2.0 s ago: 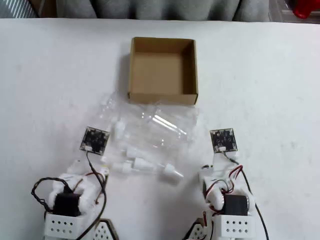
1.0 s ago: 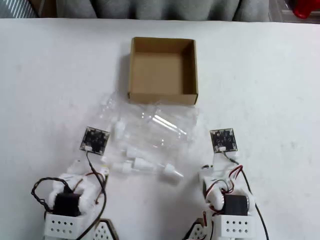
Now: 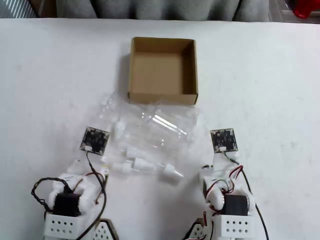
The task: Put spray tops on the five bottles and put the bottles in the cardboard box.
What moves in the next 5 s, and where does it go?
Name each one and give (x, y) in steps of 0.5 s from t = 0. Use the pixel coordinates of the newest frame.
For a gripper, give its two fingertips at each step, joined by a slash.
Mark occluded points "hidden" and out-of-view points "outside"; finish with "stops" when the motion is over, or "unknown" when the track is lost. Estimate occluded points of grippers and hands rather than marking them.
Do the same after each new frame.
clear plastic bottle: (100, 123) (100, 123) (100, 123) (100, 123) (100, 123) (98, 122) (90, 122) (87, 124) (87, 125) (88, 127) (88, 132)
left gripper: (94, 163)/(101, 164) (78, 149)/(86, 149) (77, 137)/(84, 137) (80, 130)/(89, 131) (98, 139)/(111, 142) (84, 139)/(97, 142) (60, 130)/(71, 128) (53, 121)/(66, 118) (58, 123)/(74, 114) (63, 132)/(86, 115) (68, 138)/(95, 118)
right gripper: (207, 167)/(214, 166) (225, 158)/(231, 159) (222, 161)/(228, 161) (220, 164)/(226, 163) stops

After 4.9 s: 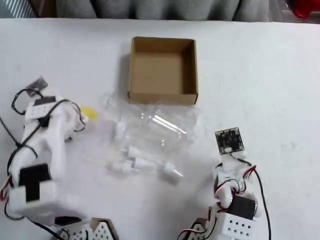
clear plastic bottle: (89, 129) (87, 145) (66, 173) hidden (35, 188) (34, 190) (34, 190) (37, 187) (48, 162) (56, 145) (59, 142)
white spray top: (139, 164) (140, 166) (140, 175) stops
white spray top: (127, 168) (125, 175) (135, 221) (137, 229) stops
white spray top: (132, 152) (130, 157) (126, 161) stops
white spray top: (169, 170) (169, 170) (173, 163) stops
left gripper: (68, 139)/(95, 116) (70, 136)/(91, 125) (70, 128)/(79, 125) (42, 128)/(50, 125) (24, 151)/(38, 145) (22, 181)/(39, 173) (23, 190)/(36, 175) (25, 185)/(38, 170) (39, 159)/(54, 146) (48, 139)/(64, 128) (50, 133)/(66, 123)
right gripper: (220, 164)/(226, 163) (220, 164)/(226, 163) (220, 164)/(226, 163) (219, 164)/(226, 163) (219, 164)/(225, 163) (218, 166)/(224, 164) (218, 166)/(224, 164) (218, 166)/(224, 164) (218, 166)/(224, 164) (216, 164)/(222, 161) (213, 160)/(220, 157)

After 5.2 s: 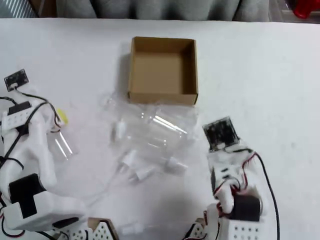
right gripper: (212, 158)/(218, 155) (176, 163)/(182, 160) (141, 169)/(146, 164) (142, 166)/(149, 160) (141, 166)/(149, 160) (142, 169)/(151, 160) (142, 171)/(153, 161) (143, 172)/(154, 162) (143, 173)/(155, 162) (142, 172)/(155, 160) (140, 171)/(154, 158)

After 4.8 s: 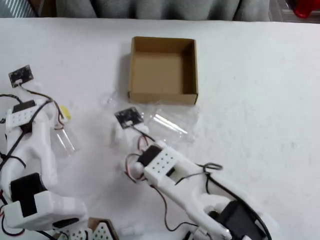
clear plastic bottle: (167, 125) (167, 125) (172, 125) (175, 125) stops
clear plastic bottle: (151, 141) (151, 141) hidden hidden hidden hidden hidden hidden (157, 145) stops
right gripper: (141, 171)/(154, 158) (139, 172)/(153, 157) (139, 171)/(154, 157) (139, 171)/(156, 156) (139, 173)/(156, 160) (138, 172)/(155, 160) (137, 164)/(151, 150) (138, 168)/(151, 154) (141, 176)/(154, 162) (134, 191)/(150, 177) (138, 176)/(145, 168)

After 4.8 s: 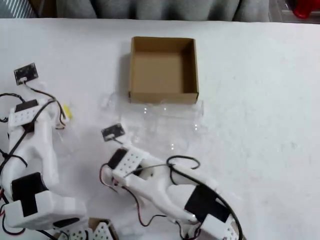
white spray top: (135, 179) hidden hidden hidden hidden hidden hidden hidden (209, 165) (253, 171) (265, 180)
right gripper: (133, 186)/(141, 175) (140, 180)/(146, 172) (144, 188)/(148, 180) (148, 195)/(150, 187) (150, 201)/(150, 193) (150, 206)/(149, 198) (149, 209)/(148, 201) (161, 193)/(162, 185) (207, 170)/(213, 163) (253, 176)/(259, 169) (267, 186)/(273, 178)

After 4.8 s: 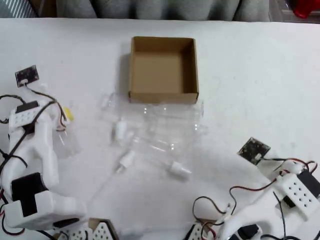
white spray top: (263, 179) (270, 184) (271, 185) (272, 186) (273, 186) (276, 185) (279, 180) (287, 176) (281, 174) (277, 173) (277, 173)
right gripper: (262, 184)/(269, 176) (274, 190)/(281, 182) (278, 194)/(284, 187) (280, 196)/(286, 189) (280, 195)/(286, 187) (284, 192)/(289, 184) (286, 185)/(292, 178) (294, 180)/(299, 173) (288, 178)/(294, 170) (284, 178)/(289, 170) (283, 178)/(289, 170)

